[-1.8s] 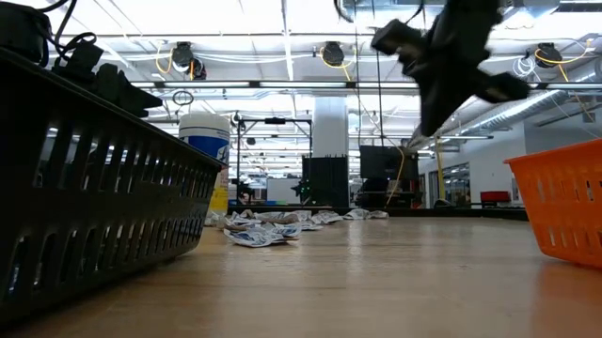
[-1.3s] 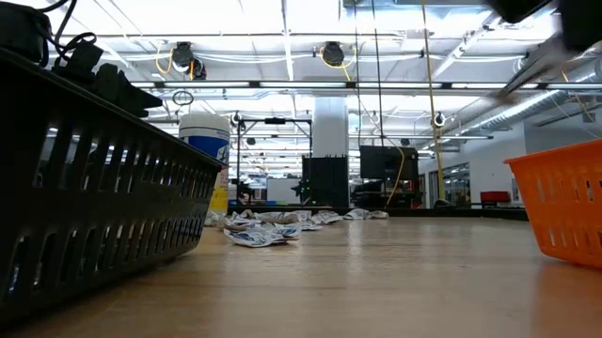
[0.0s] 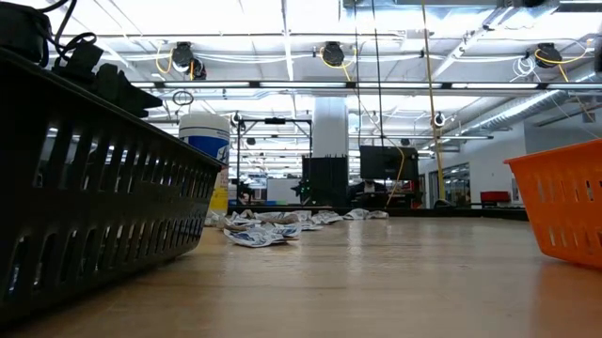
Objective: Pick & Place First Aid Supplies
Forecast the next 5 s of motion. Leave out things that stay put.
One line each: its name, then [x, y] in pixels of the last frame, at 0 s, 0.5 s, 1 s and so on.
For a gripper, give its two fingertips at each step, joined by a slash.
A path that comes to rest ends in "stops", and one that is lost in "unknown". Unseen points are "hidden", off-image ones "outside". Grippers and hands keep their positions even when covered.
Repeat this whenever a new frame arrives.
robot's left gripper: [152, 113]/[165, 102] [152, 113]/[165, 102] [152, 113]/[165, 102] [153, 87]/[162, 68] [162, 107]/[182, 92] [167, 132]/[193, 121] [168, 161]/[204, 158] [155, 193]/[203, 192] [152, 207]/[205, 204] [153, 228]/[206, 228] [171, 220]/[223, 214]
robot's right gripper: outside [368, 75]/[372, 100] [291, 39]/[293, 66] [294, 43]/[298, 62] outside/[341, 1] outside outside outside outside stops

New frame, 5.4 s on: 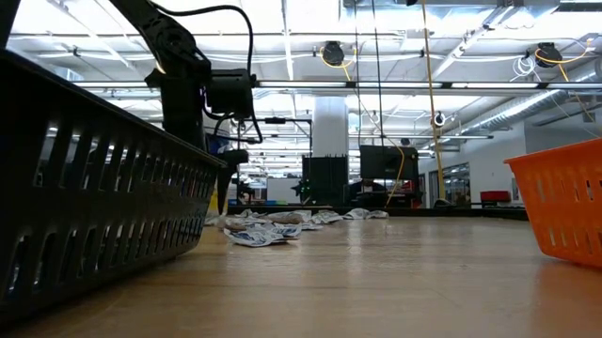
white first aid packet: [208, 220] [203, 221] [199, 222] [199, 222] [215, 111] [237, 77] [270, 43] [294, 26] [300, 27] [349, 49] [479, 62]
robot's left gripper: [169, 220]/[222, 215] [186, 219]/[205, 217] [196, 218]/[197, 218] [202, 203]/[202, 203] [204, 142]/[204, 142] [240, 71]/[240, 71] [260, 36]/[260, 36] [289, 26]/[289, 26] [290, 21]/[290, 21] [278, 23]/[286, 12] [279, 28]/[289, 8]
robot's right gripper: outside outside outside outside outside outside/[337, 18] outside/[304, 22] outside/[304, 22] [301, 14]/[302, 15] [345, 44]/[345, 44] [474, 97]/[474, 97]

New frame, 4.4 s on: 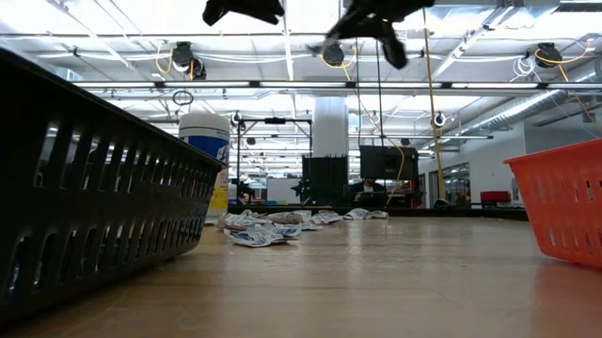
white first aid packet: [323, 47] [453, 60] [583, 72] hidden hidden hidden hidden hidden hidden hidden hidden
robot's left gripper: [280, 22]/[285, 14] [279, 27]/[289, 8] [280, 26]/[289, 6] [282, 16]/outside [282, 18]/outside [280, 17]/outside [217, 60]/[226, 43] [188, 69]/[198, 54] [172, 100]/[184, 91] [154, 163]/[178, 159] [164, 216]/[186, 220]
robot's right gripper: [327, 35]/[327, 35] [455, 94]/[455, 94] [564, 68]/[564, 68] outside outside outside outside outside outside outside outside

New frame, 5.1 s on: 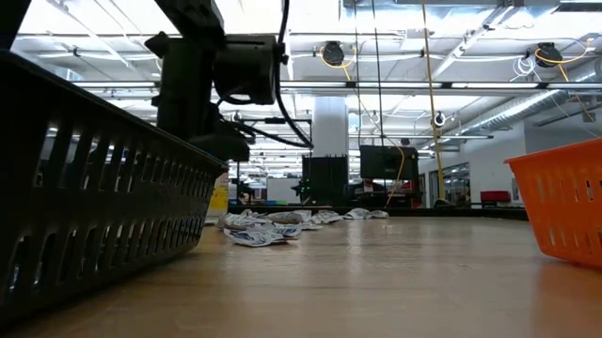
white first aid packet: hidden hidden hidden [217, 72] [268, 2] hidden hidden hidden hidden hidden [470, 94]
robot's left gripper: [162, 222]/[183, 227] [164, 226]/[176, 229] [186, 167]/[186, 167] [234, 68]/[235, 68] outside outside outside outside outside outside outside
robot's right gripper: outside outside outside outside outside outside outside outside outside outside [434, 77]/[434, 77]

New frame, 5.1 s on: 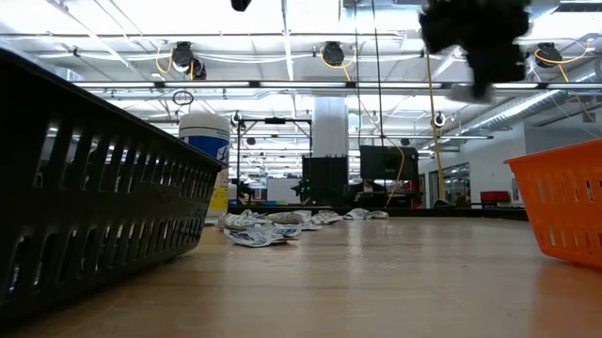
white first aid packet: [470, 94] [567, 95] hidden hidden hidden hidden hidden hidden hidden hidden hidden
robot's left gripper: outside outside outside outside outside outside [237, 52]/[238, 19] [223, 96]/[228, 76] [232, 147]/[241, 137] [217, 205]/[228, 205] [226, 218]/[236, 222]
robot's right gripper: [473, 93]/[473, 93] outside outside outside outside outside outside/[404, 30] outside outside outside outside

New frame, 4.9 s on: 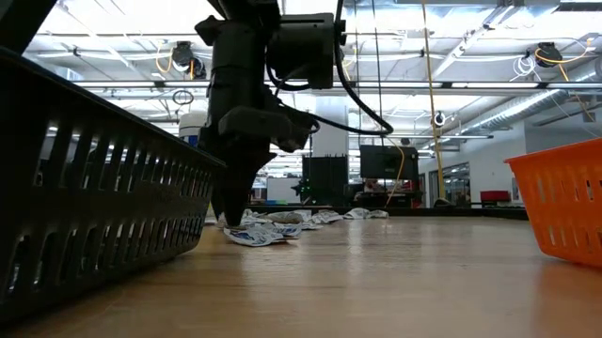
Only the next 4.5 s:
white first aid packet: [231, 223] [224, 223] [216, 222] [210, 222] [210, 222] [210, 222] [209, 221] [230, 196] [269, 156] [281, 68]
robot's left gripper: [222, 219]/[233, 222] [226, 220]/[229, 221] [214, 223]/[214, 223] [220, 172]/[220, 172] [225, 175]/[211, 167] [243, 200]/[218, 203] [217, 229]/[191, 231] [208, 232]/[206, 232] [268, 153]/[268, 153] [282, 68]/[282, 68]

